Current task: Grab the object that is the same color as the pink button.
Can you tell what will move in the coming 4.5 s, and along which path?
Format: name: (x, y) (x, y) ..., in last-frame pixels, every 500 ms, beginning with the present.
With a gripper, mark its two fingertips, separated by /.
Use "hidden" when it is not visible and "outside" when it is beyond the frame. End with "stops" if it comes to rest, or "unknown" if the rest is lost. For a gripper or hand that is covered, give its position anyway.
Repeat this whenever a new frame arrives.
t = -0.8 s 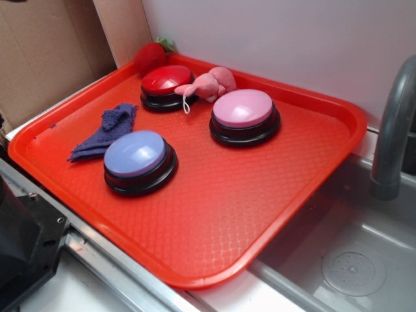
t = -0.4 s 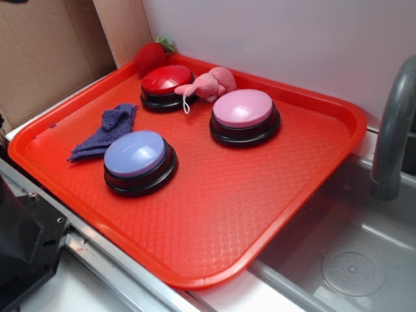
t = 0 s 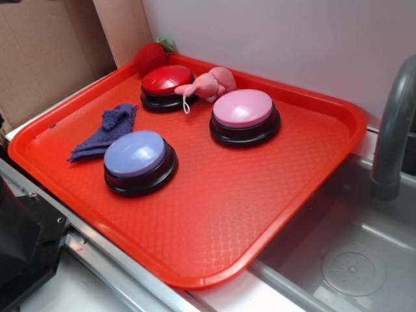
pink plush bunny: (210, 85) (210, 85) (210, 85) (210, 85) (210, 86) (209, 86) (209, 86) (192, 82) (165, 74) (143, 68)
robot's right gripper: (18, 4)/outside (81, 26)/(135, 16) (134, 55)/(183, 45) (168, 80)/(212, 71) (177, 98)/(220, 85) (181, 109)/(223, 97) (184, 116)/(212, 108) (186, 103)/(199, 99) (164, 78)/(177, 75) (101, 61)/(113, 62)

